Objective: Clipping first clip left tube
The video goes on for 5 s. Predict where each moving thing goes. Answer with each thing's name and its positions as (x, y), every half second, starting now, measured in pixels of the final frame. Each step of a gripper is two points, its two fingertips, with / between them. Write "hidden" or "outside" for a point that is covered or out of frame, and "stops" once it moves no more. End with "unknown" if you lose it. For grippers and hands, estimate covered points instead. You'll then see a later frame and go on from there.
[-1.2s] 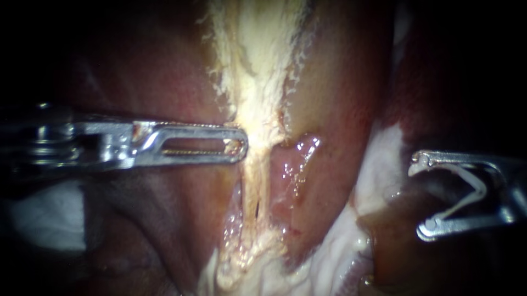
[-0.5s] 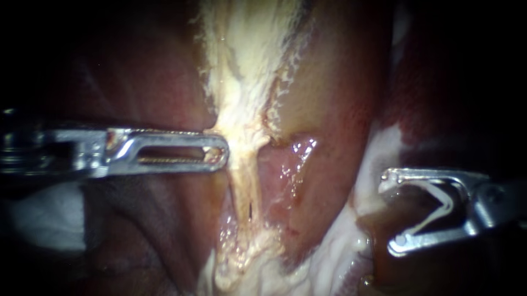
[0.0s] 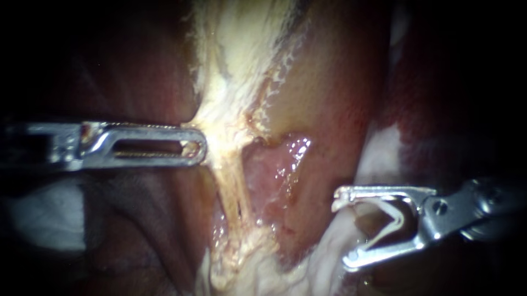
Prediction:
white surgical clip: (371, 225) (312, 229) (276, 225) (260, 221) (250, 222) (243, 224) (235, 225) (230, 242) (221, 248) (216, 246) (216, 242)
left gripper: (207, 148)/(203, 144) (197, 145)/(194, 141) (194, 144)/(191, 140) (193, 146)/(190, 142) (193, 149)/(189, 145) (193, 153)/(189, 149) (193, 155)/(189, 150) (193, 151)/(190, 147) (196, 148)/(193, 144) stops
right gripper: (335, 193)/(345, 265) (278, 200)/(285, 263) (244, 199)/(248, 258) (230, 197)/(233, 253) (221, 200)/(224, 254) (214, 201)/(215, 256) (216, 201)/(207, 257) (201, 219)/(207, 275) (190, 228)/(199, 283) (186, 233)/(192, 273) (187, 236)/(189, 253)

